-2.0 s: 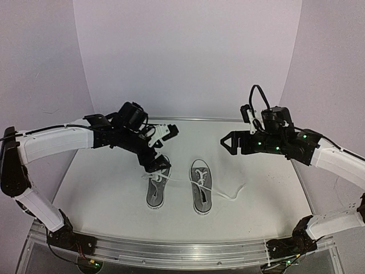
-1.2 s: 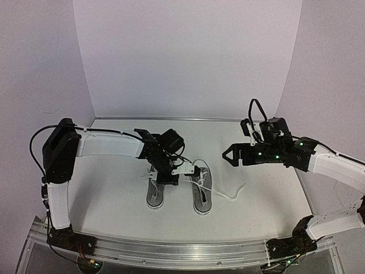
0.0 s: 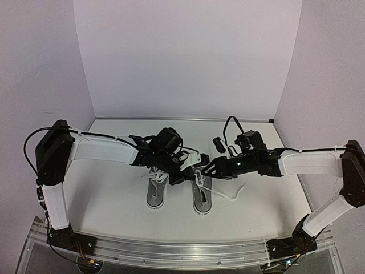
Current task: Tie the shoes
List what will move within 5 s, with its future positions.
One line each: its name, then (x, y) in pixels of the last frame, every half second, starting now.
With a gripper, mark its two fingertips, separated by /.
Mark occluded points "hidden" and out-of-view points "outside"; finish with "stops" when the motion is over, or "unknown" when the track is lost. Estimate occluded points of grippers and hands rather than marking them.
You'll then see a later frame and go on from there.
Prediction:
left gripper: (194, 179)/(193, 176) (196, 179)/(195, 177) (193, 184)/(191, 180) (191, 186)/(188, 180) (194, 179)/(192, 176) (197, 180)/(195, 177) (201, 184)/(198, 181) (205, 188)/(202, 184) (206, 185)/(203, 182) (206, 182)/(204, 180) (207, 182)/(205, 180)
right gripper: (201, 174)/(202, 171) (196, 177)/(197, 174) (197, 178)/(198, 175) (201, 179)/(201, 177) (200, 178)/(200, 176) (201, 177)/(201, 175) (204, 176)/(204, 173) (208, 175)/(208, 173) (208, 176)/(208, 174) (213, 177)/(213, 175) (227, 187)/(228, 184)

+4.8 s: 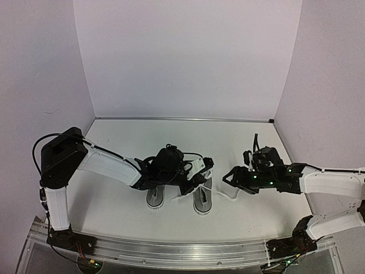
white shoelace: (208, 188) (208, 188) (206, 188) (204, 182) (195, 181) (193, 183) stops
left gripper: (206, 181)/(205, 179) (207, 184)/(205, 182) (195, 199)/(195, 195) (193, 206)/(193, 203) (192, 211)/(193, 208) (193, 209)/(194, 206) (197, 197)/(197, 194) (207, 185)/(205, 182) (207, 185)/(205, 183) (206, 186)/(204, 184) (202, 185)/(200, 181)
right gripper: (222, 180)/(223, 178) (236, 199)/(237, 196) (232, 194)/(232, 192) (213, 147)/(213, 145) (171, 161)/(172, 159) (174, 153)/(174, 150) (208, 139)/(209, 136) (219, 165)/(219, 162) (209, 175)/(210, 172) (203, 183)/(204, 180) (202, 183)/(203, 180)

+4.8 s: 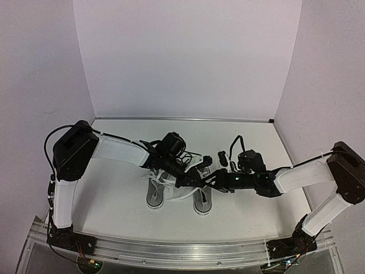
white shoelace: (193, 186) (193, 186) (193, 185) (193, 185) (193, 186) (193, 185) (194, 184) (194, 184) (194, 187) (197, 188) (200, 188)
left gripper: (205, 186)/(204, 184) (198, 183)/(196, 177) (190, 179)/(188, 170) (181, 181)/(180, 174) (176, 186)/(176, 182) (177, 184)/(177, 181) (178, 178)/(178, 175) (179, 181)/(178, 179) (180, 202)/(179, 199) (196, 206)/(196, 204) (210, 205)/(211, 202)
right gripper: (202, 183)/(203, 180) (202, 182)/(203, 180) (202, 182)/(203, 180) (202, 182)/(203, 181) (202, 183)/(203, 181) (202, 182)/(203, 180) (201, 180)/(202, 178) (201, 178)/(201, 176) (201, 175)/(202, 173) (201, 172)/(201, 170) (200, 170)/(200, 168)

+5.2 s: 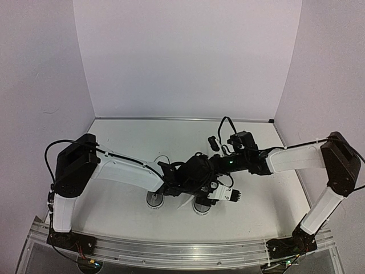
left gripper: (213, 205)/(213, 203) (209, 205)/(217, 202) (194, 187)/(192, 179) (181, 171)/(174, 161) (184, 173)/(177, 162) (190, 182)/(186, 173) (186, 190)/(185, 184) (186, 193)/(184, 189) (188, 194)/(184, 183) (190, 189)/(188, 183) (186, 193)/(185, 191)
right gripper: (200, 170)/(200, 167) (197, 170)/(198, 168) (189, 174)/(190, 172) (179, 181)/(180, 178) (182, 175)/(182, 171) (197, 167)/(196, 164) (197, 184)/(196, 181) (198, 185)/(197, 182) (198, 180)/(196, 178) (200, 182)/(198, 179) (200, 186)/(198, 183)

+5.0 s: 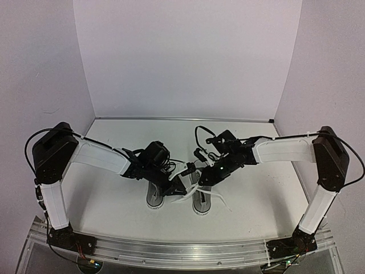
left gripper: (186, 194)/(185, 191) (186, 193)/(185, 191) (186, 193)/(185, 191) (189, 191)/(186, 183) (190, 193)/(188, 184) (190, 192)/(188, 188) (189, 184)/(187, 178) (188, 175)/(187, 169) (189, 183)/(190, 178) (190, 193)/(193, 188) (191, 201)/(196, 197)

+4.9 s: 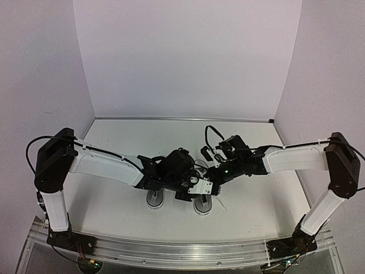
left gripper: (191, 201)/(196, 196) (191, 202)/(195, 198) (192, 202)/(194, 199) (192, 203)/(194, 200) (191, 199)/(192, 196) (191, 191)/(191, 188) (191, 191)/(191, 188) (188, 196)/(188, 193) (190, 194)/(190, 192) (193, 192)/(192, 190) (194, 189)/(193, 186)

